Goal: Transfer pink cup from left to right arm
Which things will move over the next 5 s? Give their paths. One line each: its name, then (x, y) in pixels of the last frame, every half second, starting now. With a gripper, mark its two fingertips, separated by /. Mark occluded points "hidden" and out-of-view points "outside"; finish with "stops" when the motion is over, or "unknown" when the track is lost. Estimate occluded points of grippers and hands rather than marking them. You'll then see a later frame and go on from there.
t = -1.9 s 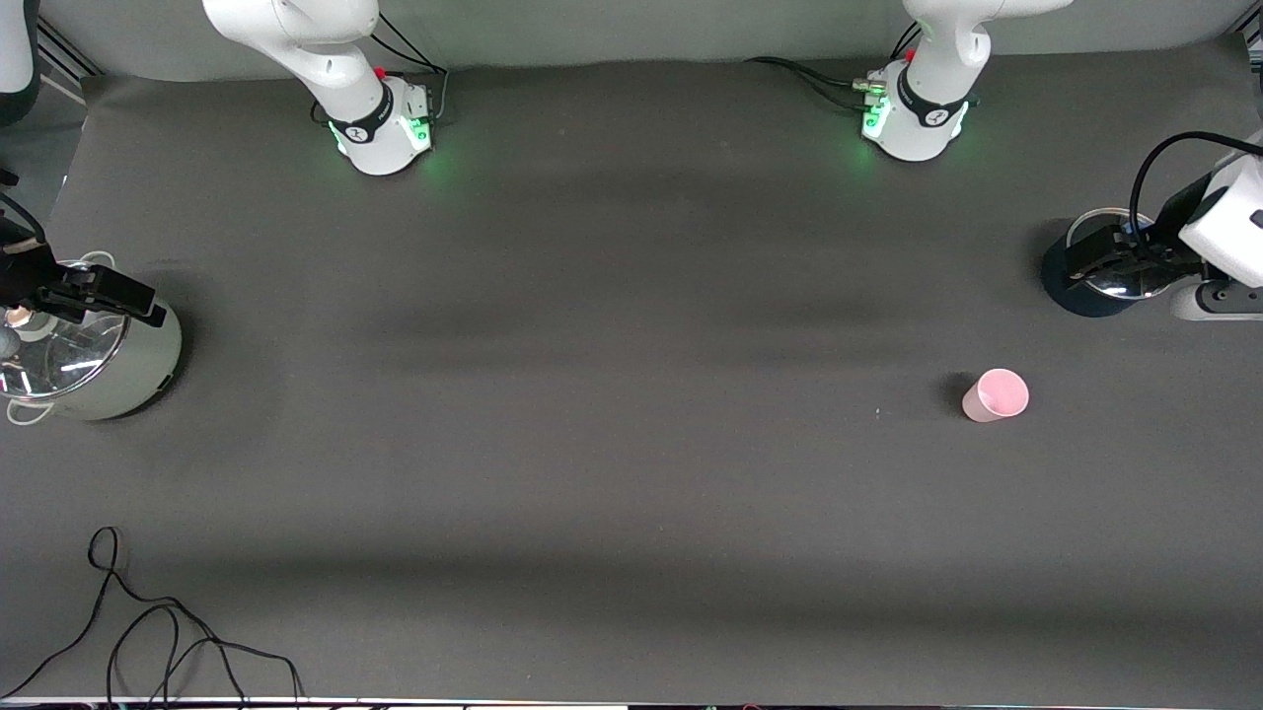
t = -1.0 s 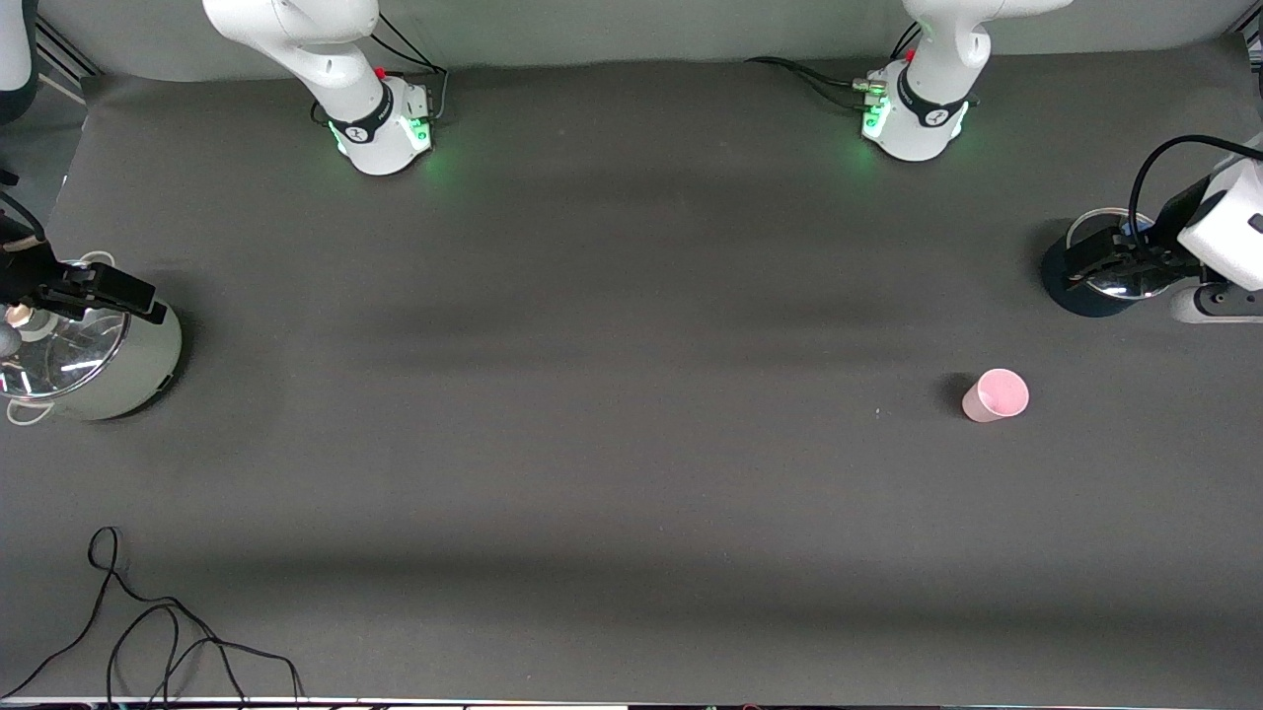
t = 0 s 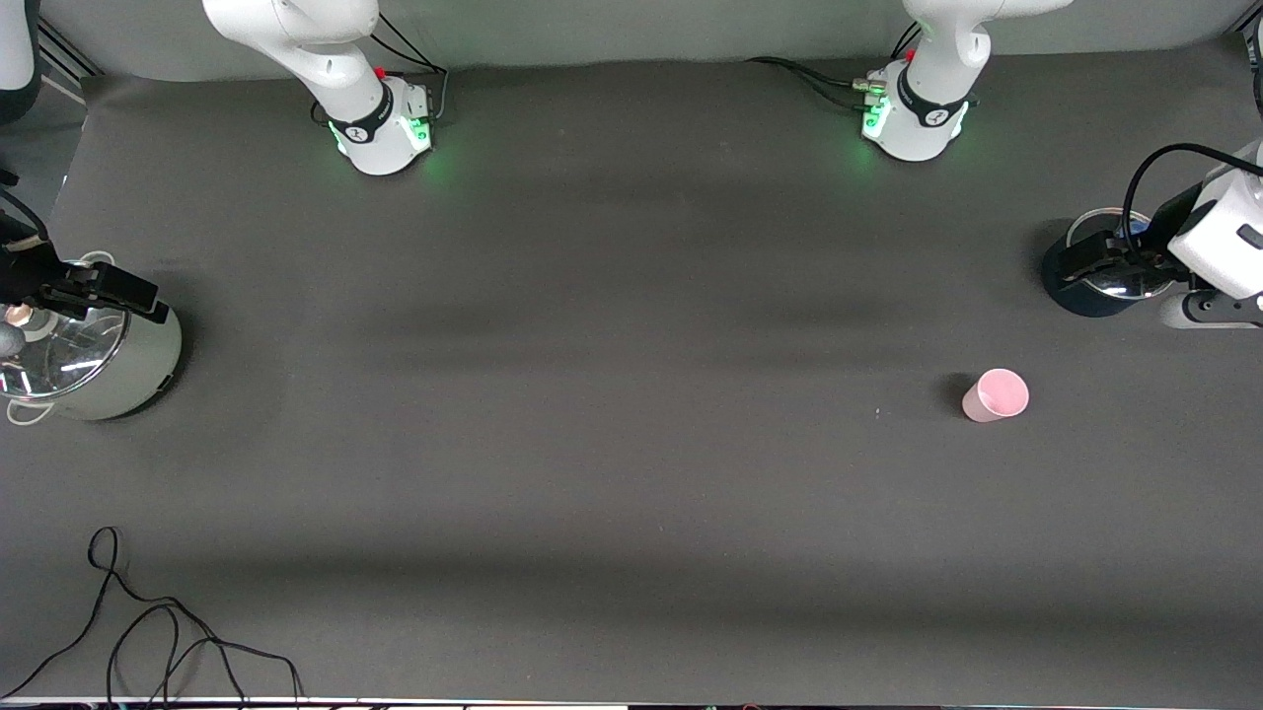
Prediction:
robot's left gripper: (1063, 281)/(1144, 280) (1061, 282)/(1142, 281) (1069, 276)/(1150, 286) (1109, 275)/(1181, 310) (1126, 291)/(1180, 340) (1131, 323)/(1161, 382) (1087, 342)/(1101, 399) (1045, 350)/(1053, 404) (1018, 360)/(1026, 413) (1007, 366)/(1016, 418) (988, 372)/(998, 423)

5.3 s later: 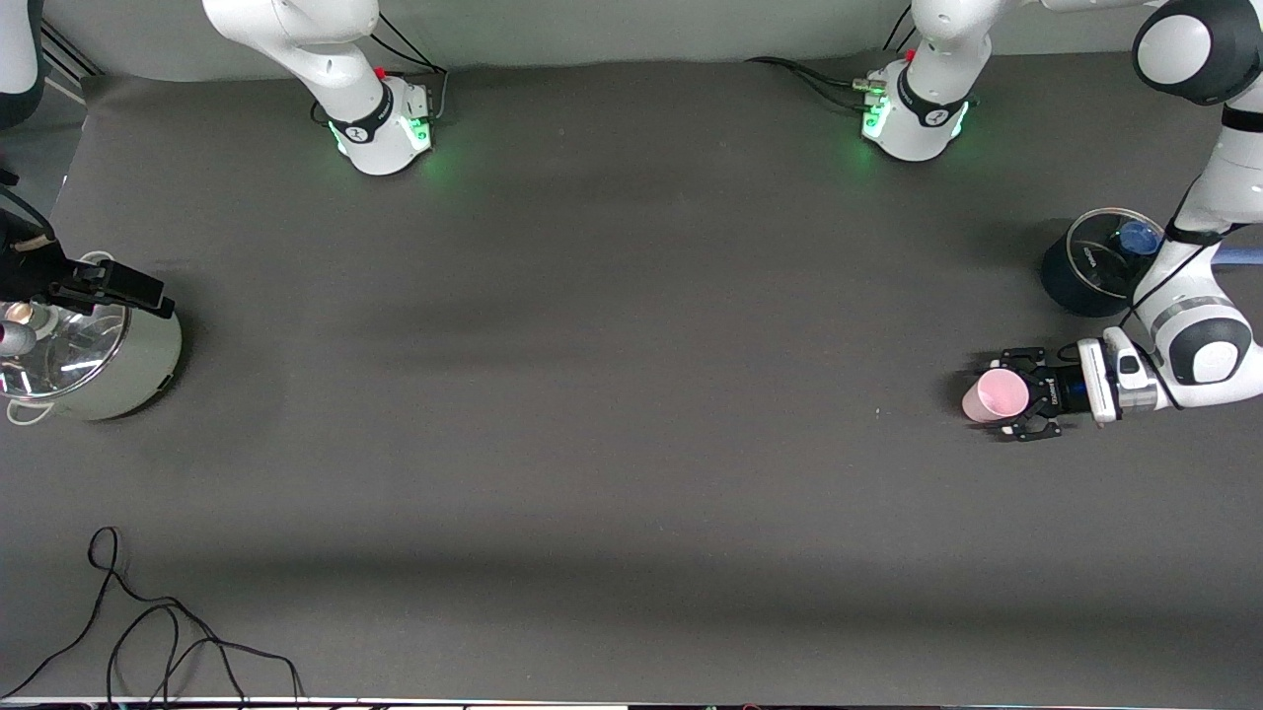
pink cup: (995, 394) (978, 406) (961, 417) (876, 482) (770, 510) (644, 483) (539, 415) (503, 379) (498, 368) (494, 356) (493, 358)
robot's left gripper: (978, 375)/(988, 425) (965, 384)/(972, 420) (934, 406)/(940, 444) (847, 471)/(859, 514) (742, 506)/(765, 547) (603, 477)/(636, 512) (510, 417)/(545, 450) (466, 370)/(500, 403) (461, 361)/(497, 393) (467, 368)/(502, 398) (469, 369)/(504, 400)
robot's right gripper: (95, 307)/(168, 310) (95, 307)/(168, 310) (96, 307)/(168, 310) (96, 306)/(169, 310) (97, 305)/(169, 308) (96, 307)/(168, 310) (94, 315)/(167, 318) (96, 321)/(169, 324) (134, 334)/(210, 330) (245, 361)/(322, 359) (367, 345)/(444, 350)

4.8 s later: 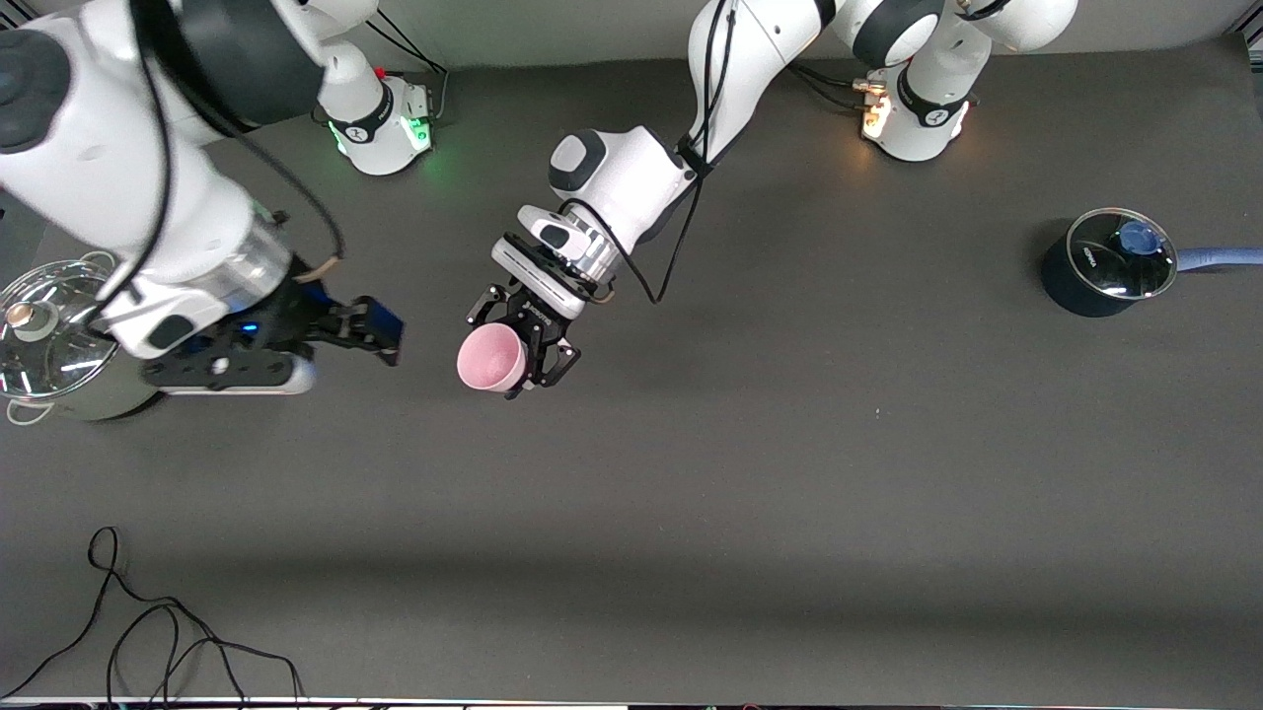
pink cup: (493, 357) (493, 359) (495, 359) (495, 359) (495, 359) (497, 368) (500, 387) (478, 404) (422, 418) (344, 429) (192, 436)
robot's left gripper: (469, 369)/(504, 400) (470, 370)/(505, 400) (471, 372)/(506, 402) (471, 372)/(506, 402) (471, 372)/(506, 402) (467, 365)/(518, 409) (472, 382)/(515, 433) (512, 380)/(543, 443) (686, 363)/(716, 434) (829, 282)/(887, 342) (871, 247)/(953, 267)
robot's right gripper: (314, 358)/(392, 358) (382, 350)/(457, 356) (425, 369)/(495, 374) (448, 372)/(486, 375) (467, 372)/(471, 372) (465, 371)/(468, 372) (465, 386)/(468, 386) (463, 403)/(465, 403) (423, 413)/(426, 413) (294, 444)/(297, 444) (127, 449)/(130, 448)

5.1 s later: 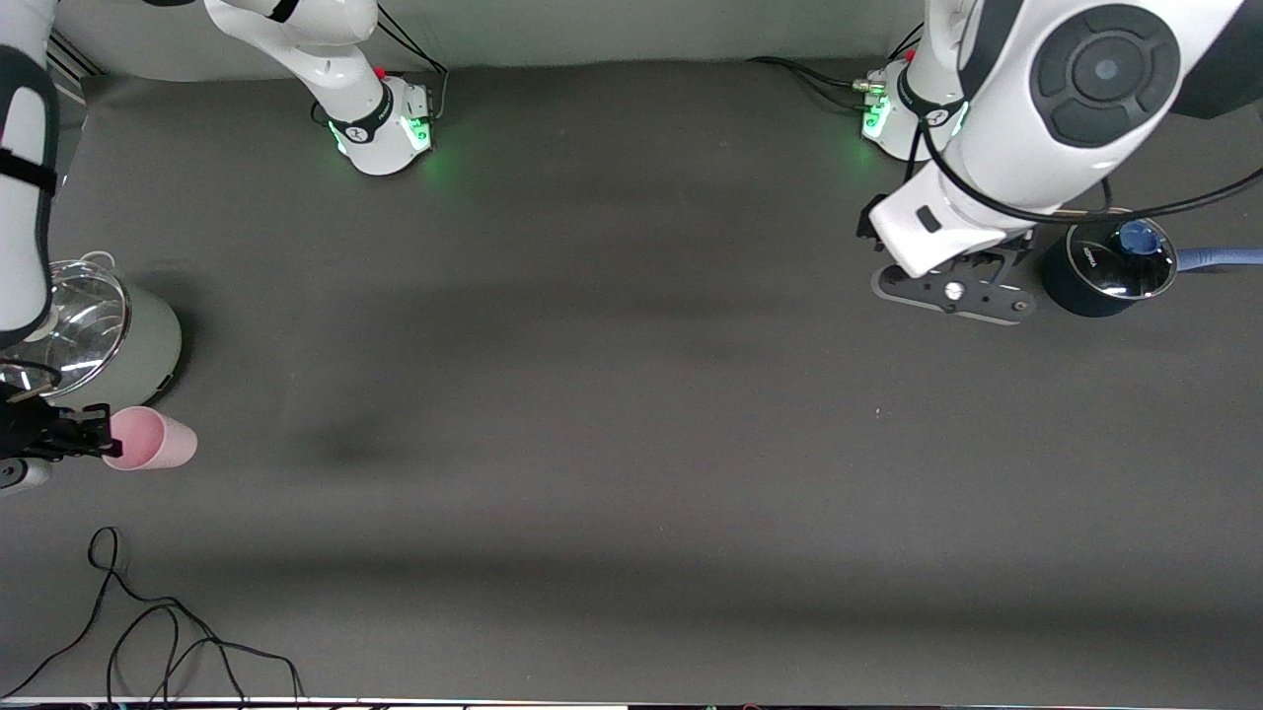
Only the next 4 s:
pink cup: (152, 438) (184, 472) (200, 475) (213, 477) stops
robot's left gripper: (885, 244)/(968, 259) (900, 240)/(982, 249) (899, 239)/(980, 247) (942, 253)/(1022, 260) (1018, 258)/(1100, 258) (1027, 262)/(1107, 259) (1023, 258)/(1105, 255) (1033, 264)/(1114, 263) (1036, 264)/(1117, 263)
robot's right gripper: (115, 451)/(117, 450) (154, 483)/(157, 482) (181, 491)/(183, 491) (162, 501)/(189, 491) (81, 468)/(141, 450) (79, 370)/(151, 359) (87, 307)/(160, 300) (69, 304)/(145, 301) (78, 299)/(153, 302)

